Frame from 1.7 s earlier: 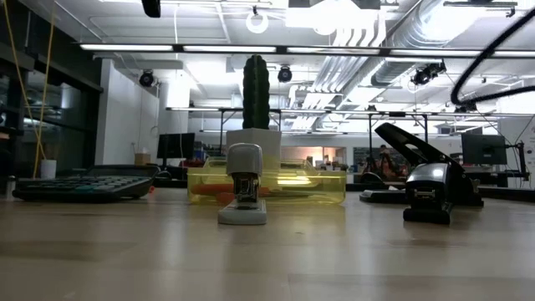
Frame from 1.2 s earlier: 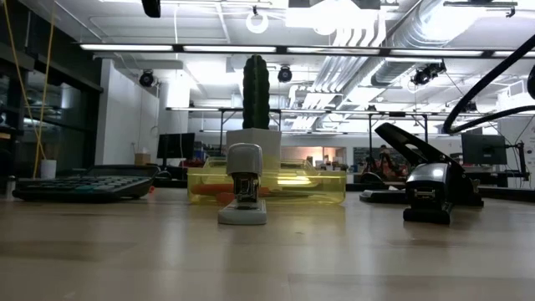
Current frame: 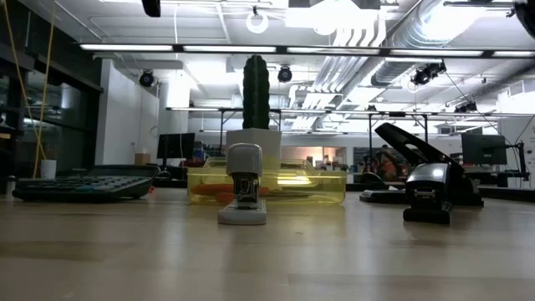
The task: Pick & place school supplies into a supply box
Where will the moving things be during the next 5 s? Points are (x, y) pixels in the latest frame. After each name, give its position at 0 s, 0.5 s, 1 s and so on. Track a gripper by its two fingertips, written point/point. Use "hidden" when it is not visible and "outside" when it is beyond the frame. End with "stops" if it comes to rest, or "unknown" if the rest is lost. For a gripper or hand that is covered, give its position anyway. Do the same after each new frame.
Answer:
blue-handled scissors: hidden hidden hidden hidden hidden hidden hidden hidden (278, 154) (285, 171) (288, 190)
robot's right gripper: outside outside (346, 0)/(346, 5) outside/(307, 0) outside outside (273, 38)/(273, 40) (287, 141)/(286, 142) (315, 172)/(314, 173) (316, 172)/(314, 173) (315, 137)/(312, 139)

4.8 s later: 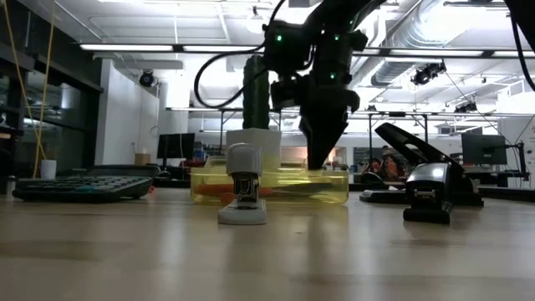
robot's left gripper: outside outside outside outside outside outside (188, 50)/(195, 38) (143, 144)/(158, 142) (128, 178)/(145, 177) (119, 195)/(135, 195) (129, 190)/(130, 189)
robot's right gripper: (315, 169)/(313, 169) (324, 93)/(324, 99) (329, 6)/(328, 17) outside/(327, 2) outside outside outside outside/(327, 5) outside/(327, 9) (329, 2)/(328, 13) (329, 3)/(328, 15)

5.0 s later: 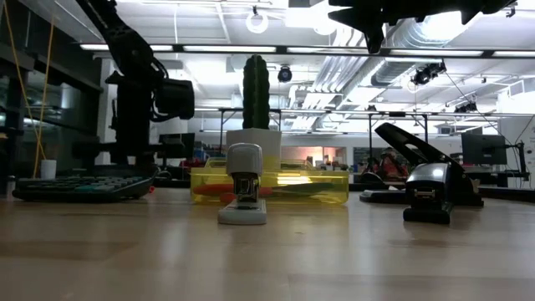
teal pen: hidden (175, 113) hidden hidden (271, 48) (277, 160) (270, 184) stops
robot's left gripper: (129, 190)/(130, 189) (177, 122)/(178, 122) outside outside (257, 57)/(257, 56) (260, 162)/(260, 162) (264, 173)/(264, 173) (258, 111)/(262, 105) outside outside outside
robot's right gripper: (329, 3)/(328, 15) (329, 5)/(328, 16) outside/(327, 4) outside/(327, 1) outside/(327, 0) outside/(327, 7) outside/(327, 8) (328, 1)/(327, 12) outside/(327, 4) stops

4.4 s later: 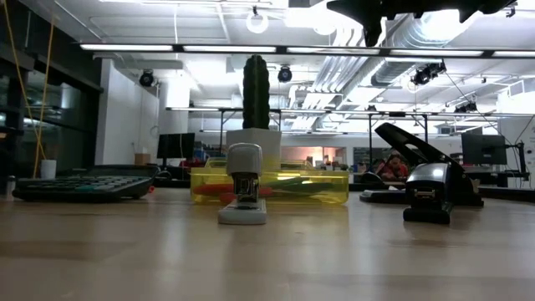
robot's right gripper: outside/(327, 4) outside/(327, 4) outside/(365, 17) outside outside outside outside outside outside outside outside

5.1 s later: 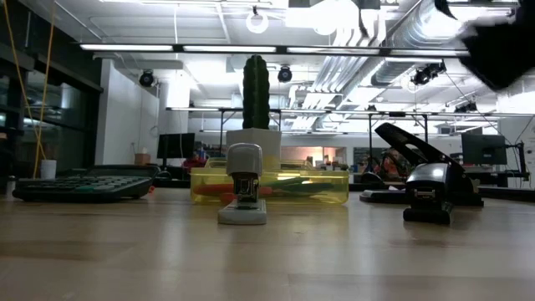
green eraser: hidden hidden hidden hidden hidden (267, 20) (258, 137) (267, 159) (271, 149) (276, 140) (284, 169)
robot's right gripper: outside outside outside outside outside (268, 19)/(268, 19) (255, 137)/(255, 137) (262, 157)/(264, 159) (256, 134)/(267, 148) (265, 97)/(272, 113) (265, 150)/(274, 162)

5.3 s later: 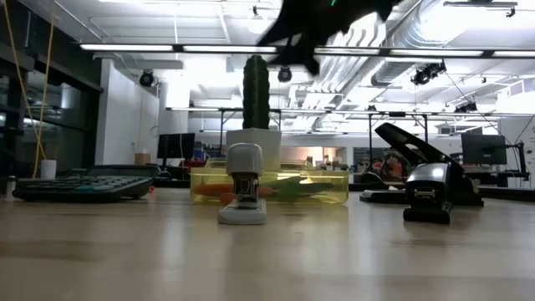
red eraser: hidden hidden hidden hidden hidden hidden hidden hidden (115, 11) hidden (232, 29)
robot's left gripper: outside outside outside (23, 78)/outside outside outside outside outside outside outside outside
robot's right gripper: (258, 47)/(263, 65) outside outside outside outside outside outside outside outside outside outside

